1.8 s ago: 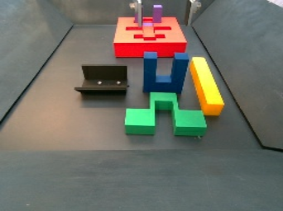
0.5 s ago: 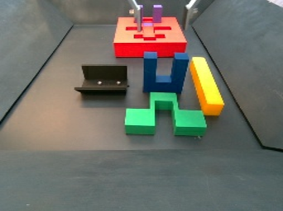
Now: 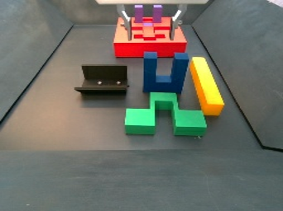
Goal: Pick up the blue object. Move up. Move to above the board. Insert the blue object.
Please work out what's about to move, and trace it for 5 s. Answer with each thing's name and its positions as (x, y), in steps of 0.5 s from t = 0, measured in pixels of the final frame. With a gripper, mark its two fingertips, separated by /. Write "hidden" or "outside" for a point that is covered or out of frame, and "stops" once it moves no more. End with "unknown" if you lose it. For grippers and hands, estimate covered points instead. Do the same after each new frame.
blue U-shaped block: (165, 74) (165, 74) (165, 74) (165, 74) (165, 74) (165, 74) (163, 73) (160, 74) (159, 67) (159, 60) (160, 38)
gripper: (130, 38)/(168, 38) (130, 41)/(168, 42) (120, 44)/(157, 45) (122, 52)/(157, 52) (127, 57)/(161, 56) (129, 64)/(162, 63) (137, 64)/(153, 64) (136, 66)/(151, 65) (133, 64)/(148, 63) (132, 62)/(147, 62) (131, 36)/(148, 36)

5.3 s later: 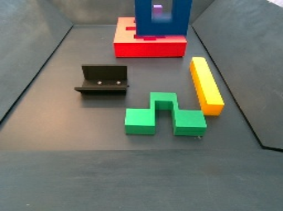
blue U-shaped block: (163, 11) (164, 0) hidden hidden hidden hidden (143, 0) (143, 1) (145, 11) (147, 15) (149, 19)
gripper: outside outside outside outside outside outside outside outside (126, 2)/(139, 2) (128, 7)/(140, 6) (129, 12)/(141, 11)

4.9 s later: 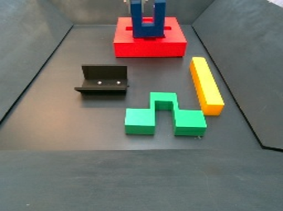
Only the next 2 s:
blue U-shaped block: (148, 19) (151, 20) (149, 21) (149, 24) (149, 26)
gripper: (129, 11)/(141, 11) (133, 13)/(145, 12) (131, 14)/(143, 13) (129, 18)/(141, 17) (130, 23)/(142, 22)

